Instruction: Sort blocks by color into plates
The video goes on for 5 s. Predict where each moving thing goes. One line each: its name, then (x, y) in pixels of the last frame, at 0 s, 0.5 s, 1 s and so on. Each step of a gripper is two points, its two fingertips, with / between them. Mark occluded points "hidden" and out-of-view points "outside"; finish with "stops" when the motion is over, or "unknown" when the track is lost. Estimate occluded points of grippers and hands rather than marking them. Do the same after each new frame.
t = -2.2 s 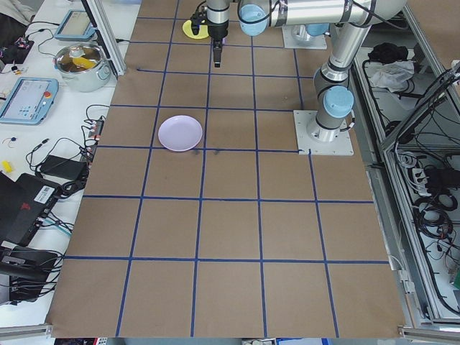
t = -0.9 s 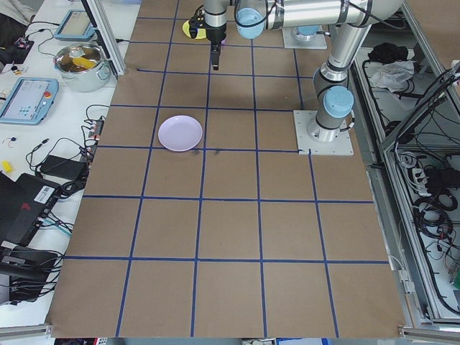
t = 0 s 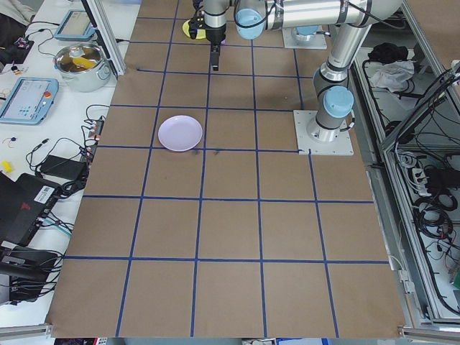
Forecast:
right gripper: outside outside outside outside outside (211, 29)/(211, 23) (213, 32)/(213, 26) (216, 38)/(216, 32) (218, 40)/(218, 34) (219, 41)/(219, 35) (220, 51)/(220, 44)

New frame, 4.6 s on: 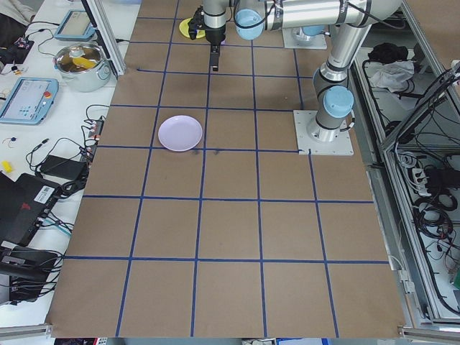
purple block: (219, 39) (220, 51) (220, 64) (221, 75) (222, 84) stops
left gripper: (215, 71)/(215, 67) (215, 71)/(215, 67) (215, 71)/(215, 67) (215, 71)/(215, 67) (215, 71)/(215, 67) (216, 70)/(216, 66) (218, 70)/(218, 65) (221, 73)/(221, 68) (225, 75)/(224, 70) (227, 79)/(226, 73) (226, 85)/(225, 78)
right gripper: (219, 42)/(219, 35) (220, 55)/(220, 48) (220, 68)/(220, 61) (221, 79)/(221, 72) (223, 87)/(223, 80) outside outside outside outside outside outside

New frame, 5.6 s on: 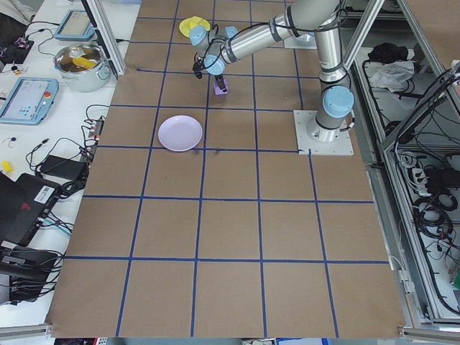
purple block: (221, 86) (221, 84) (218, 83) (204, 83) (196, 96) (189, 112) (182, 128) (180, 130) stops
left gripper: (225, 92)/(224, 83) (223, 89)/(223, 81) (217, 88)/(218, 80) (202, 88)/(203, 80) (193, 101)/(195, 93) (186, 117)/(188, 109) (178, 133)/(182, 125) (179, 116)/(182, 108) (181, 96)/(183, 87) (185, 77)/(186, 68) (199, 65)/(200, 57)

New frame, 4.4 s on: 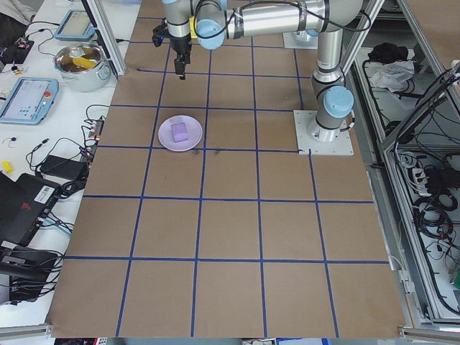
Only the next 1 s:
left gripper: (182, 80)/(183, 70) (197, 67)/(198, 60) (211, 55)/(212, 49)

